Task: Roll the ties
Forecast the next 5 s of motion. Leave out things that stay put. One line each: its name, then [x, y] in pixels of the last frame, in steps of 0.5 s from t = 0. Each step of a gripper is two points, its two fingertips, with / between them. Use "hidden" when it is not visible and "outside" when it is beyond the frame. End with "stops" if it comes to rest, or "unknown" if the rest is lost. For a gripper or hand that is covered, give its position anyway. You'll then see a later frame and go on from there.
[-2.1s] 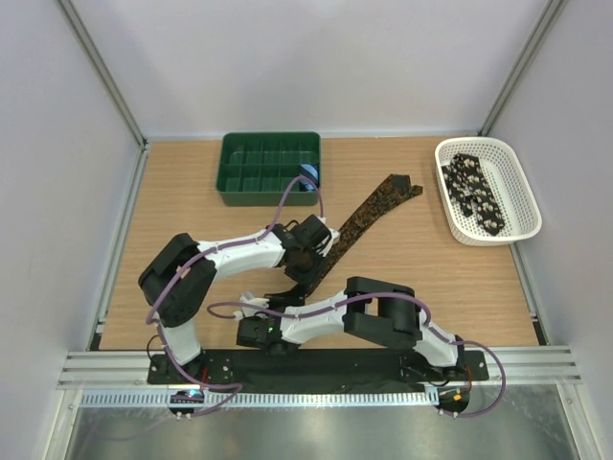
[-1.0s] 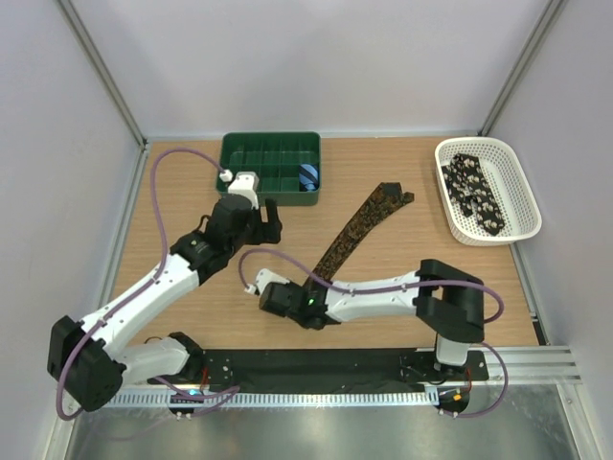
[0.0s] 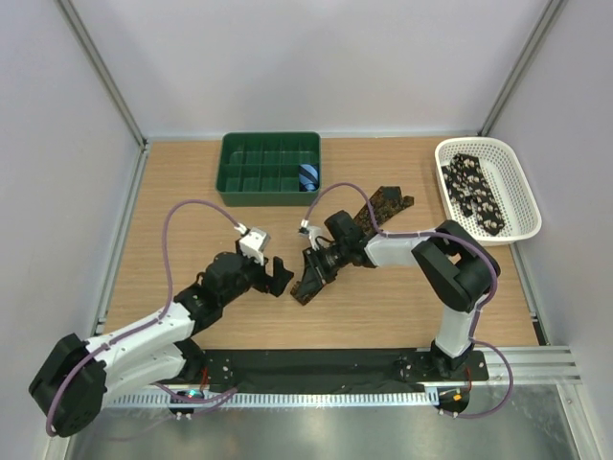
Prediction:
dark brown patterned tie: [353, 235] [353, 235] [354, 235] [355, 235] [358, 236] [361, 236] [362, 237] [364, 236] [367, 234] [367, 233] [363, 231]
robot's left gripper: [269, 259]/[293, 272] [290, 270]/[311, 292] [305, 275]/[321, 294] [309, 285]/[316, 295] [315, 284]/[322, 294] [317, 285]/[324, 295] [318, 285]/[325, 294] [320, 282]/[328, 291] [321, 281]/[328, 289] [321, 281]/[328, 288] [311, 279]/[319, 284]
robot's right gripper: [300, 294]/[302, 293] [302, 293]/[303, 292] [303, 292]/[304, 291] [305, 290]/[306, 290] [310, 287]/[314, 287] [315, 286]/[319, 286] [319, 286]/[320, 286] [324, 279]/[330, 279] [345, 255]/[353, 256] [359, 252]/[367, 250] [329, 292]/[335, 284]

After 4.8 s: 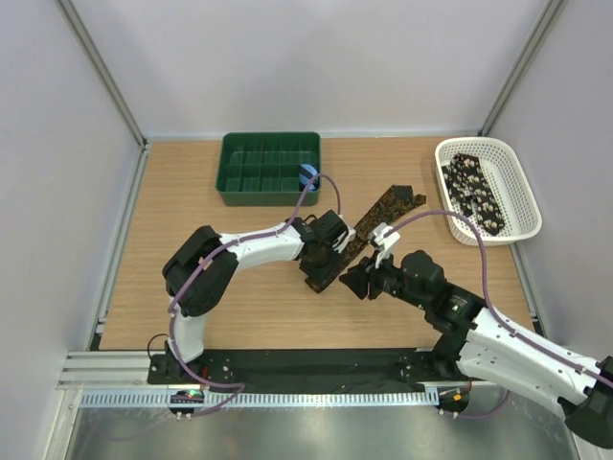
dark brown patterned tie: [365, 231] [360, 230] [356, 234] [354, 239] [353, 241] [354, 241] [355, 241] stops
robot's left gripper: [315, 279]/[323, 285] [307, 279]/[315, 283] [304, 285]/[312, 289] [302, 291]/[309, 296] [301, 296]/[309, 302] [301, 296]/[309, 302] [302, 293]/[312, 301] [300, 278]/[314, 288] [283, 237]/[301, 243] [279, 250]/[296, 255] [310, 255]/[326, 265]
robot's right gripper: [340, 277]/[347, 270] [296, 315]/[301, 305] [293, 308]/[296, 289] [299, 306]/[301, 287] [298, 302]/[299, 285] [300, 296]/[301, 291] [301, 296]/[302, 290] [302, 295]/[304, 289] [302, 299]/[304, 295] stops

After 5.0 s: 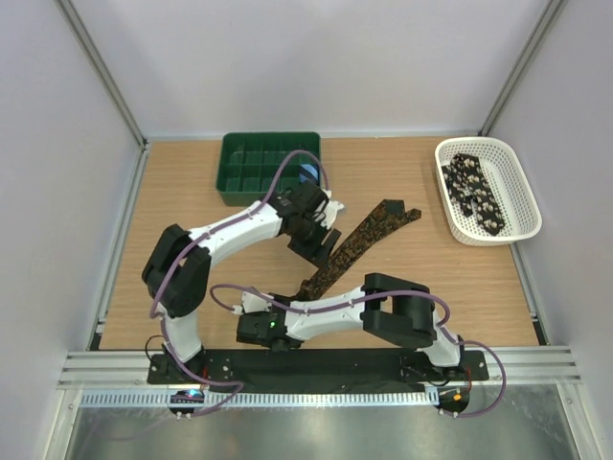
dark brown patterned tie: [359, 241] [359, 241] [359, 241] [357, 243] [355, 245] [353, 247] [351, 247] [346, 245] [342, 232] [351, 201] [355, 197]
robot's left gripper: [310, 259]/[325, 269] [304, 280]/[320, 291] [306, 281]/[324, 294] [311, 290]/[317, 295] [311, 290]/[317, 295] [305, 292]/[311, 297] [302, 292]/[309, 298] [296, 305]/[302, 311] [300, 296]/[307, 301] [314, 252]/[321, 256] [315, 250]/[322, 254]
robot's right gripper: [302, 301]/[303, 298] [302, 301]/[303, 297] [302, 300]/[303, 297] [299, 307]/[304, 291] [295, 322]/[301, 307] [346, 271]/[349, 270] [330, 274]/[335, 275] [331, 264]/[335, 265] [328, 252]/[332, 254] [341, 218]/[346, 220] [357, 210]/[369, 213]

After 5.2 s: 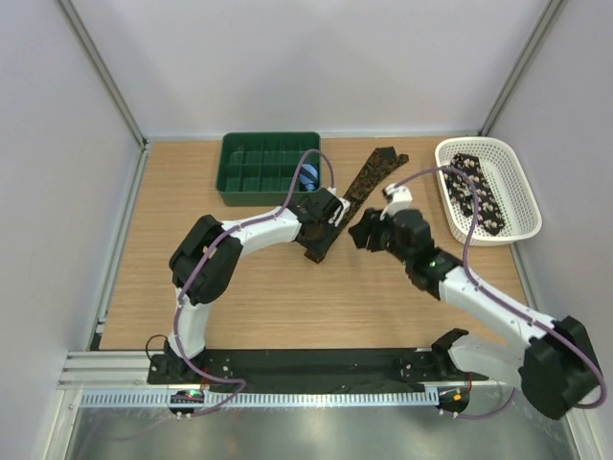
dark brown patterned tie: [355, 196] [355, 196] [352, 203] [351, 208] stops
robot's left gripper: [315, 250]/[322, 254] [316, 251]/[323, 255] [315, 258]/[321, 262] [309, 269]/[316, 274] [308, 271]/[315, 275] [308, 271]/[315, 275] [308, 271]/[315, 275] [308, 270]/[315, 275] [310, 269]/[316, 274] stops
robot's right gripper: [350, 229]/[364, 227] [323, 288]/[334, 276] [301, 290]/[305, 272] [303, 280]/[306, 258] [304, 276]/[305, 259] [304, 275]/[306, 255] [305, 271]/[306, 263] [306, 272]/[308, 260] [307, 267]/[307, 265] [307, 271]/[310, 257] [310, 270]/[312, 254]

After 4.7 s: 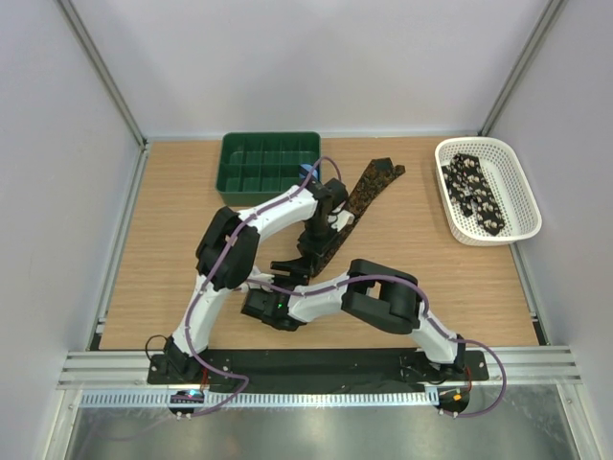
dark brown patterned tie: [353, 210] [353, 210] [356, 210] [359, 210] [362, 210] [360, 212] [353, 220] [347, 227] stops
robot's left gripper: [310, 266]/[317, 270] [311, 268]/[318, 273] [312, 268]/[320, 274] [308, 265]/[321, 275] [309, 238]/[326, 248] [271, 180]/[294, 185] [245, 208]/[270, 211] [234, 229]/[258, 227] [275, 252]/[298, 264] [288, 258]/[312, 277] [298, 266]/[317, 286]
robot's right gripper: [308, 271]/[311, 255] [311, 270]/[312, 256] [312, 266]/[312, 264] [318, 263]/[318, 260] [318, 262]/[318, 260] [315, 266]/[315, 263] [308, 269]/[310, 266] [304, 272]/[306, 271] [300, 277]/[301, 276] stops

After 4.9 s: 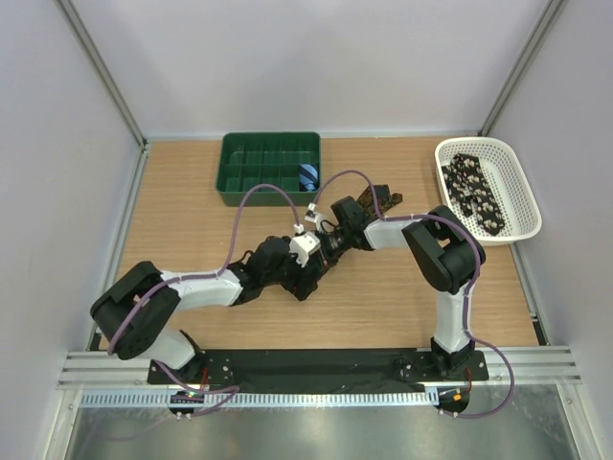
robot's left gripper: [297, 264]/[317, 285] [308, 268]/[321, 282] [311, 269]/[320, 281] [314, 270]/[322, 281] [314, 270]/[321, 281] [313, 270]/[321, 281] [304, 269]/[317, 286] [275, 241]/[304, 259] [276, 255]/[304, 272] [299, 257]/[320, 280] [304, 265]/[320, 287]

